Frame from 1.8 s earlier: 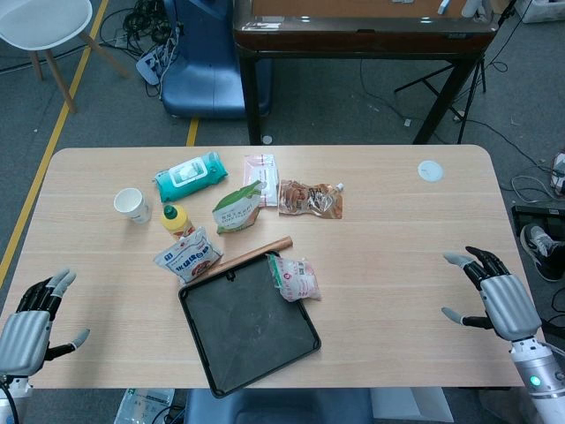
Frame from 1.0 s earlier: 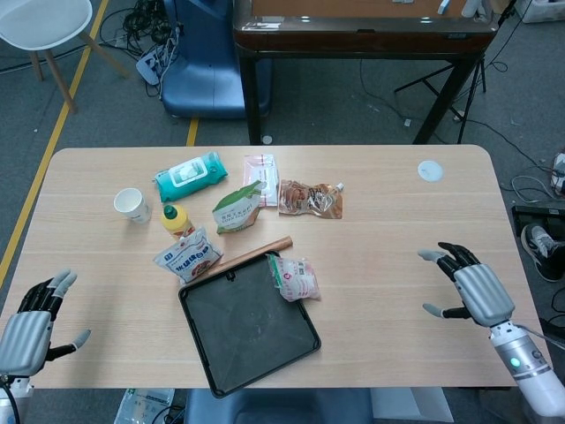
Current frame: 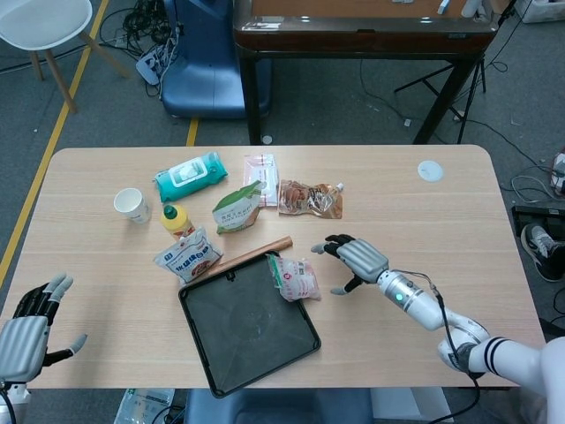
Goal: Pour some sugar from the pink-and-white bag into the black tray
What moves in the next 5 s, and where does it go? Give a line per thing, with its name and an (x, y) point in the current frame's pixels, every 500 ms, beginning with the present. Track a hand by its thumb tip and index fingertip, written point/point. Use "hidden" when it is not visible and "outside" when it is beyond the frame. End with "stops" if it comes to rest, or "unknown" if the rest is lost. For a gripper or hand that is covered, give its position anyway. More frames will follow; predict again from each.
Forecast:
pink-and-white sugar bag: (295, 278) (295, 278) (295, 278) (293, 278) (292, 277) (307, 273) (308, 273) (306, 277) stops
right robot hand: (332, 291)/(312, 250) (321, 291)/(302, 252) (312, 294)/(290, 254) (304, 299)/(278, 255) (297, 299)/(273, 254) (298, 286)/(295, 254) (303, 286)/(306, 253) (301, 290)/(303, 253) (304, 296)/(304, 246) (320, 300)/(310, 246) (323, 301)/(306, 250)

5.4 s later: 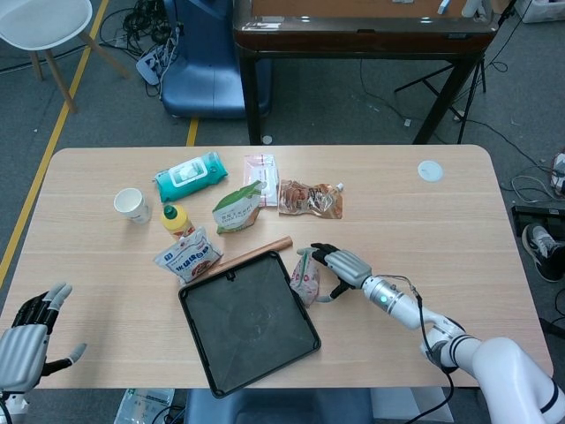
pink-and-white sugar bag: (305, 280) (307, 280) (309, 279) (308, 277) (303, 276) (291, 277) (285, 276) (285, 277) (303, 273) (325, 276) (319, 291)
left robot hand: (85, 344)/(71, 285) (86, 345)/(72, 286) (87, 345)/(72, 287) (86, 344)/(72, 286) (85, 344)/(70, 285) (84, 344)/(68, 285) (82, 344)/(65, 286) (82, 345)/(65, 286) (87, 346)/(72, 286) (96, 346)/(83, 286) (96, 347)/(84, 287)
right robot hand: (316, 299)/(298, 252) (315, 297)/(302, 256) (315, 294)/(312, 261) (317, 290)/(309, 258) (314, 284)/(302, 258) (303, 281)/(288, 259) (293, 284)/(278, 259) (293, 284)/(280, 258) (311, 284)/(303, 255) (328, 291)/(334, 259) (324, 306)/(326, 269)

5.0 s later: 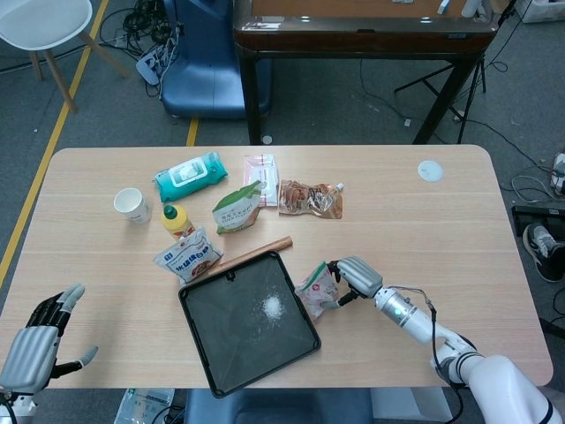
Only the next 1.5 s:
pink-and-white sugar bag: (319, 291) (307, 285) stops
left robot hand: (96, 347)/(84, 287) (96, 347)/(83, 287) (94, 344)/(81, 284) (91, 335)/(79, 276)
right robot hand: (324, 306)/(326, 269) (320, 305)/(310, 266) (326, 298)/(310, 252) (370, 286)/(363, 234)

